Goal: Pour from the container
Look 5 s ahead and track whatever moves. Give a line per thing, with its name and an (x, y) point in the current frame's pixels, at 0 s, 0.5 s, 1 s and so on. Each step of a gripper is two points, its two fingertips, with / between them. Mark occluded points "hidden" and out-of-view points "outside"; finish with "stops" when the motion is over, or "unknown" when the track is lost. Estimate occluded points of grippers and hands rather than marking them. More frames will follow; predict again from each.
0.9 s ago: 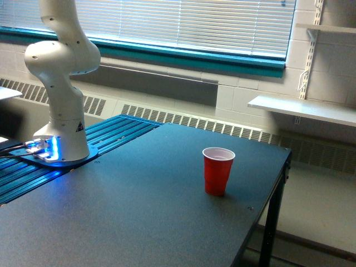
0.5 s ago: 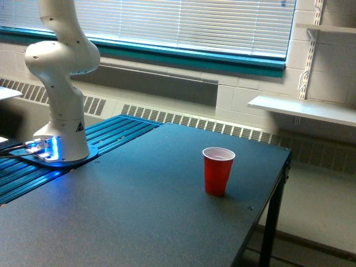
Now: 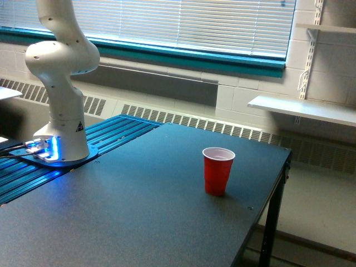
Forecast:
clear plastic cup: hidden (240, 15) (229, 29) (216, 53) (205, 75) (197, 92) (194, 101) (194, 107) (194, 112) (193, 115) (194, 116)
brown food pieces: hidden (231, 24) (220, 39) (206, 63) (196, 85) (188, 101) (186, 108) (187, 114) (189, 118) (190, 121) (190, 121)
gripper: outside (248, 8)/(248, 9) (225, 35)/(225, 35) (211, 63)/(211, 63) (202, 83)/(203, 82) (193, 100)/(194, 99) (191, 106)/(192, 105) (192, 112)/(192, 111) (192, 116)/(192, 115) stops

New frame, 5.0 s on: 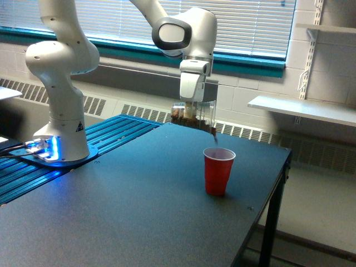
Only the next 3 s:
brown food pieces: (190, 121) (191, 122) (193, 122) (196, 123) (201, 126) (207, 130) hidden

